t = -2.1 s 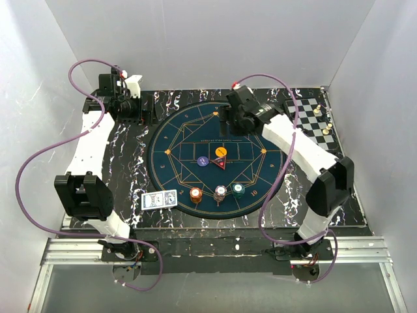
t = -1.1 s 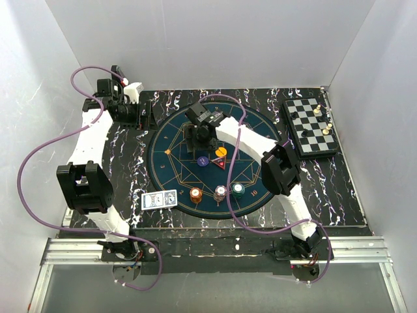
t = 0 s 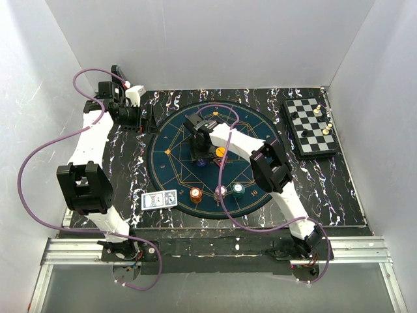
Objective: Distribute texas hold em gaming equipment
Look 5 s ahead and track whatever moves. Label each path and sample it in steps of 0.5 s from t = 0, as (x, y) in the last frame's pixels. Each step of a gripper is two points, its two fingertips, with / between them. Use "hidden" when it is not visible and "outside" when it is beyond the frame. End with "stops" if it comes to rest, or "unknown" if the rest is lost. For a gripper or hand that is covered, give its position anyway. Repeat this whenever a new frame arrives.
blue round blind button: (202, 162) (189, 162) (187, 162) (187, 162) (187, 162) (187, 162) hidden hidden hidden (145, 157) (145, 157)
left gripper: (157, 133)/(143, 132) (157, 135)/(142, 134) (180, 148)/(169, 146) (190, 156)/(180, 152) (191, 160)/(181, 156) (192, 164)/(183, 159) (179, 161)/(170, 156) (162, 159)/(154, 154) (145, 155)/(137, 150) (147, 143)/(136, 140) (152, 141)/(140, 138)
right gripper: (196, 162)/(208, 160) (185, 161)/(197, 160) (219, 141)/(232, 144) (235, 136)/(248, 140) (236, 139)/(250, 144) (238, 142)/(252, 147) (239, 144)/(253, 148) (238, 145)/(252, 149) (230, 148)/(244, 150) (216, 151)/(230, 151) (215, 150)/(227, 150)

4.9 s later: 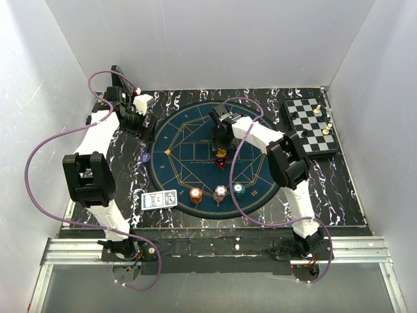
yellow round blind button: (221, 152) (221, 145) (221, 138) (221, 126) hidden (221, 126) stops
red and black triangular marker: (220, 162) (220, 162) (220, 162) (220, 162) (220, 162) (220, 162) (225, 166) (233, 170) (234, 171) (235, 171) (242, 174)
right gripper: (215, 152)/(227, 151) (215, 146)/(227, 145) (216, 140)/(226, 139) (217, 126)/(227, 125) (208, 147)/(219, 145) (208, 157)/(218, 155) (218, 162)/(227, 160) (227, 167)/(237, 165) (226, 168)/(237, 166) (224, 169)/(237, 168) (236, 170)/(246, 168)

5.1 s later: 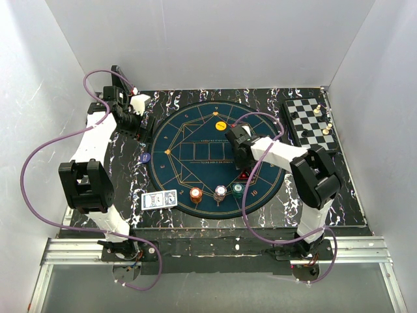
orange poker chips: (195, 194) (195, 194) (195, 194) (195, 194) (195, 194) (195, 194) (194, 191) (189, 181) (167, 169) (166, 173) (166, 172)
orange poker chips: (195, 193) (195, 193) (195, 193) (195, 193) (195, 193) (195, 193) (194, 189) (189, 180) (171, 155) (171, 161) (165, 165)
left gripper: (150, 142)/(139, 140) (150, 142)/(139, 140) (150, 142)/(139, 140) (149, 143)/(137, 140) (148, 144)/(136, 142) (147, 144)/(136, 142) (147, 145)/(135, 142) (147, 145)/(135, 142) (140, 144)/(127, 142) (138, 144)/(124, 143) (137, 144)/(123, 144)
right gripper: (239, 170)/(248, 168) (255, 168)/(264, 166) (214, 158)/(227, 157) (190, 182)/(204, 177) (186, 194)/(201, 188) (190, 196)/(202, 190) (189, 192)/(200, 188) (184, 183)/(195, 178) (166, 156)/(176, 152) (166, 161)/(176, 158) (159, 163)/(171, 160)

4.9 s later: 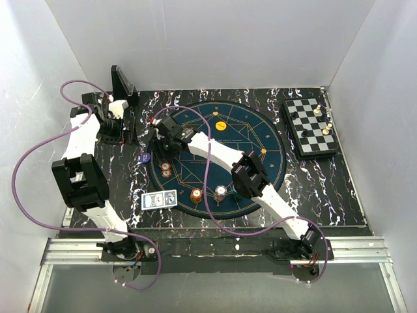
orange poker chips: (196, 195) (196, 195) (196, 195) (196, 195) (196, 195) (196, 195) (196, 195) (196, 195) (196, 195) hidden (225, 128)
right gripper: (159, 164)/(171, 160) (172, 163)/(186, 160) (185, 177)/(199, 173) (189, 196)/(202, 191) (190, 197)/(202, 192) (191, 196)/(202, 192) (191, 197)/(202, 192) (191, 198)/(202, 193) (192, 194)/(202, 190) (200, 169)/(210, 166) (221, 129)/(231, 127)

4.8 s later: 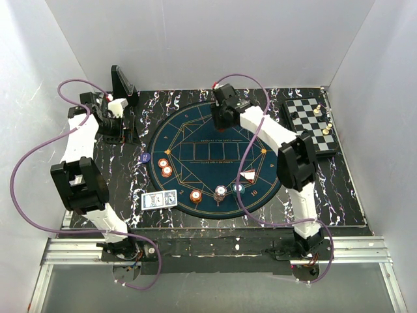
orange poker chips: (222, 128) (233, 129) (235, 129) hidden hidden (235, 129) stops
orange poker chips: (196, 196) (196, 196) (196, 196) (196, 196) (196, 196) (196, 196) (196, 196) (196, 196) (204, 191) (239, 169) (258, 163)
right gripper: (217, 128)/(227, 127) (228, 129)/(239, 128) (226, 128)/(242, 127) (191, 157)/(206, 155) (184, 184)/(201, 178) (186, 202)/(203, 193) (190, 201)/(202, 194) (192, 200)/(202, 194) (199, 194)/(209, 188) (234, 170)/(244, 167) (252, 164)/(263, 162)

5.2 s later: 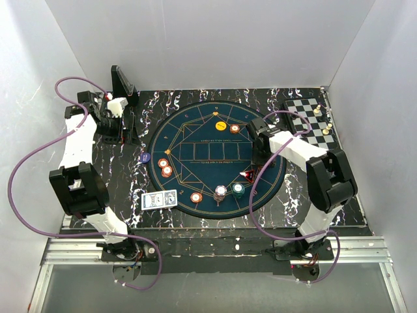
grey and white poker chips: (220, 191) (220, 191) (220, 191) (220, 191) (220, 191) (220, 191) (219, 190) (216, 186) (204, 177) (192, 168) (179, 159)
right gripper: (255, 168)/(265, 166) (253, 170)/(272, 168) (236, 168)/(255, 167) (205, 182)/(222, 176) (207, 187)/(223, 180) (211, 192)/(227, 187) (213, 191)/(224, 186) (211, 187)/(222, 183) (199, 178)/(210, 174) (187, 168)/(197, 165) (174, 159)/(185, 156)

